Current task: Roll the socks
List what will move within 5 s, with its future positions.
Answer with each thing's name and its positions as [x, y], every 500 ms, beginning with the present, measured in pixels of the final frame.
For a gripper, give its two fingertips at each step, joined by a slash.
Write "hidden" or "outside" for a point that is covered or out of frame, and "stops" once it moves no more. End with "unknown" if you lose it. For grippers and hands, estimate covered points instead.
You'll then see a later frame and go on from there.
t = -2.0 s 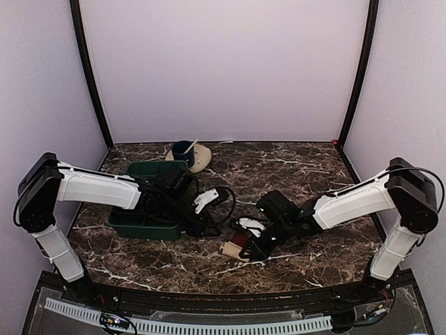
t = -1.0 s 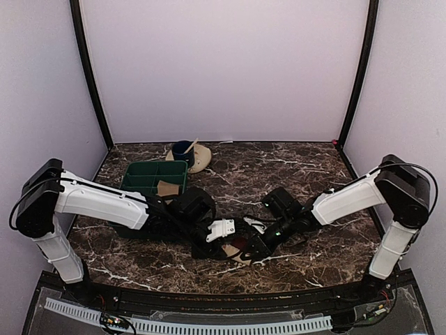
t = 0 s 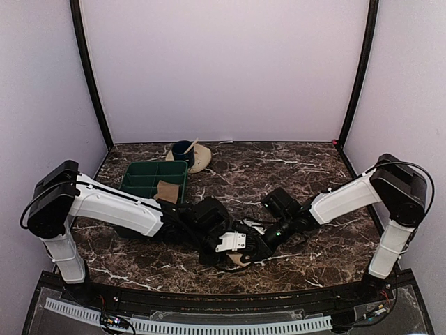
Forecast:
beige and maroon sock: [240, 255] [242, 257] [243, 257] [247, 257] [251, 257] [252, 255] [251, 254] [250, 254] [249, 254] stops
robot's left gripper: [232, 250]/[231, 262] [233, 255]/[232, 264] [234, 259]/[234, 262] [239, 262]/[239, 265] stops
robot's right gripper: [243, 261]/[243, 261] [243, 262]/[244, 262] [243, 263]/[245, 261] [249, 260]/[253, 257] [257, 254]/[263, 252] [267, 248]/[275, 246] [266, 248]/[274, 243] [261, 262]/[268, 253] [251, 266]/[259, 254] [250, 265]/[257, 252] [251, 262]/[252, 260]

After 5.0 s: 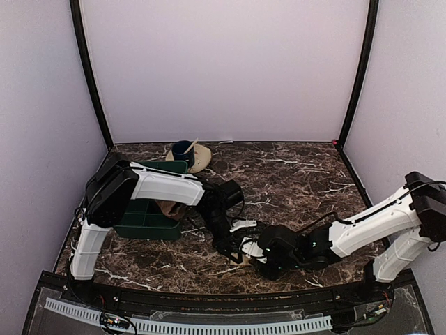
robot's left gripper: [240, 261]/[240, 263] [237, 254]/[238, 258] [234, 250]/[235, 254] [228, 241]/[230, 246] [223, 236]/[225, 243] [219, 225]/[223, 234] [230, 231]/[233, 248] [235, 240]/[235, 259] [242, 243]/[240, 262] [242, 249]/[239, 266] [243, 253]/[242, 261]

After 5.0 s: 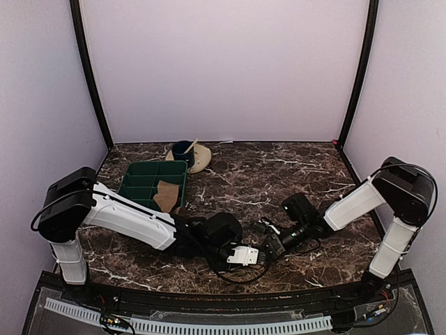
beige and maroon sock: hidden hidden [256, 259] [255, 256] [255, 257] [255, 257] [255, 259] [254, 260] [253, 261] [250, 261] [246, 260]
robot's left gripper: [243, 253]/[242, 261] [245, 256]/[244, 260] [245, 254]/[245, 258] [246, 256]/[246, 259] [246, 257]/[246, 260] [245, 258]/[245, 261] [243, 261]/[243, 264] stops
robot's right gripper: [254, 260]/[255, 260] [256, 260]/[257, 260] [256, 257]/[259, 257] [262, 250]/[268, 249] [267, 244]/[274, 241] [268, 243]/[276, 237] [261, 260]/[269, 250] [254, 266]/[261, 254] [253, 269]/[258, 255] [252, 270]/[257, 257] [252, 265]/[254, 261]

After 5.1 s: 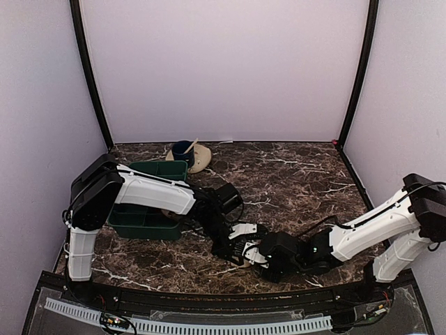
beige and maroon sock: [246, 260] [243, 260] [244, 257] [247, 251] [247, 247] [246, 243] [243, 230] [219, 193] [182, 174] [177, 169] [176, 166]
robot's left gripper: [241, 262]/[241, 265] [239, 258]/[239, 266] [237, 255]/[238, 262] [233, 246]/[236, 256] [229, 238]/[233, 248] [216, 221]/[222, 229] [195, 172]/[206, 179] [117, 166]/[132, 162] [98, 189]/[108, 178] [111, 192]/[118, 181] [123, 177]/[128, 166]
robot's right gripper: [252, 265]/[254, 261] [252, 265]/[253, 261] [252, 262]/[253, 259] [254, 258]/[255, 254] [256, 256]/[257, 252] [256, 252]/[258, 249] [254, 242]/[256, 238] [231, 202]/[234, 199] [195, 183]/[197, 180] [191, 178]/[193, 174] [191, 175]/[193, 172]

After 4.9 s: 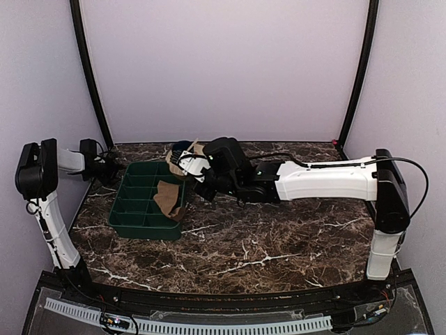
beige and maroon sock: [176, 166] [174, 166] [171, 167] [165, 172] [155, 179] hidden [151, 207] [151, 208] [156, 212] [160, 212] [162, 213]
green divided tray: [149, 200] [154, 201] [162, 204] [172, 207] [180, 210] [182, 212] [183, 213] [184, 213] [187, 216] stops
brown sock: [169, 201] [172, 203] [179, 209] [185, 216] [190, 221] [193, 225] [194, 227] [196, 228] [201, 230] stops
robot's left gripper: [120, 179]/[126, 168] [135, 173]/[141, 164] [146, 174]/[152, 167] [156, 182]/[162, 175] [157, 188]/[164, 181] [157, 191]/[164, 183] [158, 191]/[164, 183] [157, 192]/[164, 184] [158, 196]/[164, 188] stops
robot's right gripper: [191, 175]/[193, 172] [190, 175]/[192, 171] [187, 175]/[189, 171] [177, 179]/[178, 175] [167, 188]/[168, 185] [167, 201]/[169, 197] [167, 209]/[168, 206] [164, 213]/[166, 210] [169, 219]/[171, 215] [171, 219]/[173, 216] [172, 220]/[174, 217]

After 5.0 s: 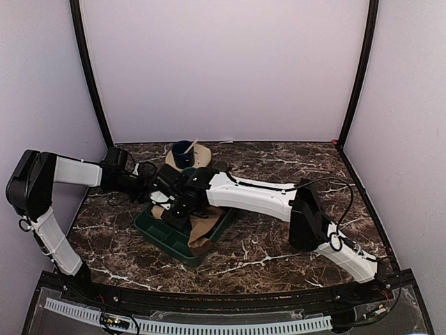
beige and maroon sock: [162, 213] [165, 214] [168, 215] stops
robot's left gripper: [158, 196]/[165, 189] [159, 197]/[166, 189] [159, 197]/[166, 190] [153, 190]/[162, 182] [151, 174]/[160, 168] [157, 181]/[166, 178] [160, 189]/[169, 187] [161, 193]/[170, 193] [161, 194]/[168, 195] stops
robot's right gripper: [172, 220]/[174, 217] [168, 223]/[176, 213] [169, 221]/[177, 211] [177, 201]/[187, 189] [196, 208]/[209, 197] [195, 216]/[208, 206] [200, 220]/[213, 210] [201, 225]/[212, 217] [205, 226]/[208, 223] stops

